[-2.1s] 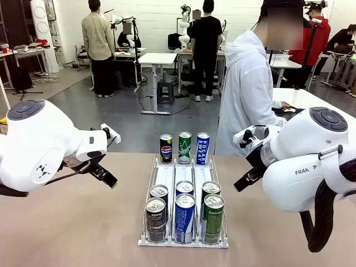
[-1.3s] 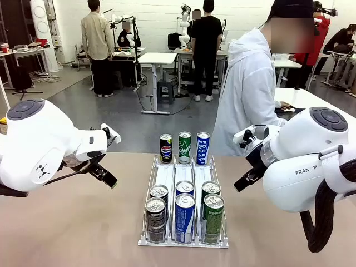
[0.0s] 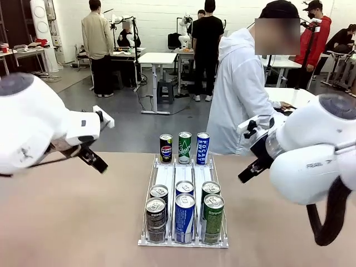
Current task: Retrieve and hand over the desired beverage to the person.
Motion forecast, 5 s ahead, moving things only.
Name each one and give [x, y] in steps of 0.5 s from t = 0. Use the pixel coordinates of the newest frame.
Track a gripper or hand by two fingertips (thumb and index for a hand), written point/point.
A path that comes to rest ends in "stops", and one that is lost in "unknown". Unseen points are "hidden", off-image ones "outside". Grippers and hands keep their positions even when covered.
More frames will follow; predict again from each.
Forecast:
black serving tray: [305, 121] [305, 121] [305, 119] [301, 111] [281, 112] [256, 112] [222, 111] [192, 108] [187, 106] [184, 107] [180, 108]
hand on the left: outside [323, 131]/[320, 135] [323, 129]/[318, 133] [310, 120]/[304, 123] [269, 116]/[265, 119] [226, 108]/[225, 111] [185, 103]/[187, 106] [156, 98]/[160, 103] [148, 96]/[153, 101] [142, 98]/[146, 102] [136, 100]/[141, 103]
hand on the right: [286, 108]/[293, 107] [285, 107]/[291, 107] [285, 106]/[291, 105] [285, 101]/[292, 99] [284, 104]/[291, 103] [277, 109]/[283, 110] [254, 110]/[257, 113] [231, 106]/[228, 110] [230, 101]/[227, 105] [229, 102]/[225, 106] [224, 103]/[220, 106]
robot's left gripper: [104, 169]/[85, 154] [97, 114]/[74, 94] [96, 107]/[74, 88] [66, 102]/[61, 96] outside outside stops
robot's right gripper: [263, 165]/[243, 178] [308, 103]/[283, 119] [314, 94]/[287, 110] [322, 102]/[302, 110] outside outside stops

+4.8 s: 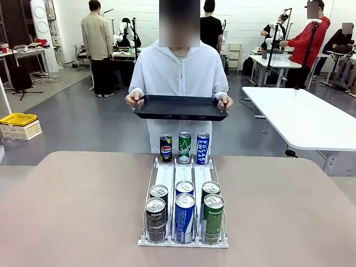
black serving tray: [181, 107] [179, 110] [179, 109] [185, 108] [188, 113] [189, 114] stops
black Pepsi can with colorful logo: [166, 149] [166, 149] [166, 149] [166, 149] [166, 149] [166, 149] [166, 149] [166, 129] [167, 103] [167, 109] [165, 135]
hand on the left: [137, 98]/[142, 102] [133, 101]/[139, 105] [136, 100]/[141, 104] [146, 101]/[149, 104] [152, 95]/[145, 101] [174, 128]/[156, 132] [174, 137]/[158, 138] [174, 118]/[157, 118] [175, 89]/[158, 90] [175, 96]/[158, 97] [174, 124]/[157, 125]
hand on the right: [225, 102]/[221, 106] [223, 103]/[219, 107] [223, 103]/[220, 107] [225, 105]/[225, 111] [227, 109]/[226, 115] [226, 110]/[225, 117] stops

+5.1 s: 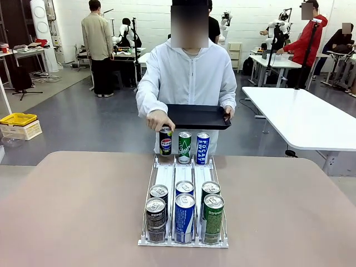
black serving tray: [189, 117] [189, 118] [186, 119] [182, 119] [182, 118] [186, 115] [187, 112] stops
black Pepsi can with colorful logo: [165, 141] [165, 149] [165, 149] [165, 149] [165, 149] [165, 149] [165, 149] [165, 149] [165, 149] hidden hidden
hand on the left: [174, 130]/[157, 131] [175, 136]/[157, 139] [143, 116]/[142, 126] [142, 114]/[143, 120] [141, 113]/[143, 119] [145, 109]/[146, 114] [147, 104]/[147, 110] outside outside outside outside
hand on the right: [228, 112]/[226, 119] [228, 113]/[226, 120] [225, 114]/[224, 121] [220, 114]/[219, 121] [221, 113]/[220, 120] [225, 110]/[224, 118] [227, 107]/[225, 115] stops
robot's left gripper: outside outside outside outside [72, 112]/[64, 107] [130, 161]/[99, 154] [142, 166]/[107, 163] [141, 164]/[107, 161] [154, 180]/[119, 176] [165, 198]/[129, 198] [173, 204]/[139, 203]

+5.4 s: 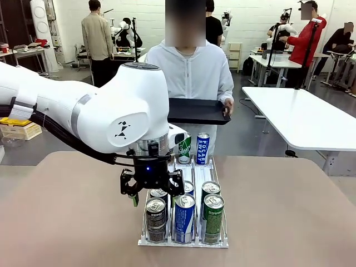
black Pepsi can with white text: [156, 220] [156, 220] [156, 220] [156, 220] [156, 220] [156, 220] [156, 220] [155, 220] [154, 220] [152, 208] [148, 171]
black Pepsi can with white text: [159, 205] [159, 205] [159, 205] [159, 205] [159, 205] [159, 205] [159, 205] [159, 205] [159, 205] [159, 209] [158, 215]
robot's left gripper: [173, 205]/[139, 204] [172, 201]/[140, 199] [169, 199]/[137, 196] [169, 199]/[137, 197] [166, 199]/[135, 197] [167, 201]/[135, 199] [168, 205]/[137, 203] [157, 209]/[152, 209] [160, 210]/[152, 209] [164, 207]/[145, 206] [162, 159]/[141, 158]

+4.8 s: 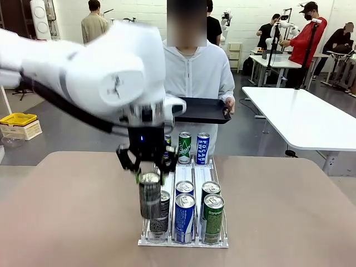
black serving tray: [187, 110] [186, 107] [184, 110] [181, 130] [181, 136] [180, 137] stops
black Pepsi can with white text: [150, 196] [146, 135] [139, 118] [142, 118] [141, 119] [141, 119] [141, 119] [147, 120] [162, 124] [172, 129] [174, 130]
black Pepsi can with white text: [160, 212] [156, 220] stops
hand on the left: outside [145, 100]/[147, 106] [138, 93]/[139, 102] [127, 115]/[130, 125] [124, 121]/[127, 132] [122, 122]/[126, 133] [124, 122]/[127, 133] [125, 122]/[128, 132] [126, 123]/[128, 132] stops
hand on the right: [229, 104]/[226, 112] [230, 100]/[226, 110] [231, 100]/[229, 112] [237, 116]/[235, 131] [236, 120]/[236, 136] [234, 120]/[235, 137] [236, 121]/[236, 138] [238, 123]/[238, 140] stops
robot's left gripper: [163, 185]/[142, 183] [158, 126]/[137, 126] [149, 107]/[129, 108] [153, 107]/[133, 107] [152, 107]/[131, 107] [152, 107]/[131, 108] [152, 107]/[131, 108] [155, 109]/[135, 110] [172, 114]/[154, 114] [183, 118]/[167, 118] [184, 120]/[167, 119]

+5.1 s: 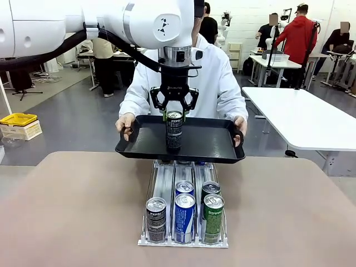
black serving tray: [180, 139] [181, 137] [182, 135] [182, 126] [182, 116] [182, 111] stops
black Pepsi can with white text: [174, 131] [175, 127] [175, 126] [176, 118] [177, 108] [177, 104] stops
hand on the left: [127, 125]/[128, 133] [128, 123]/[129, 130] [129, 122]/[130, 129] [130, 114]/[132, 120] [132, 105]/[134, 110] outside outside outside outside outside [144, 106]/[144, 111]
hand on the right: [237, 124]/[237, 141] [236, 123]/[238, 137] [236, 122]/[238, 135] [234, 116]/[235, 127] [233, 107]/[232, 116] [230, 105]/[228, 112] [226, 105]/[224, 112] [222, 106]/[220, 113] [213, 116]/[217, 122] [205, 125]/[214, 131] [196, 134]/[211, 141]
robot's left gripper: [184, 121]/[167, 120] [186, 125]/[165, 124] [189, 123]/[162, 121] [190, 122]/[162, 120] [189, 111]/[156, 105] [151, 132]/[117, 128] [139, 144]/[104, 140] [141, 142]/[106, 139] [102, 107]/[84, 104] [25, 84]/[23, 89] [28, 87]/[23, 92]

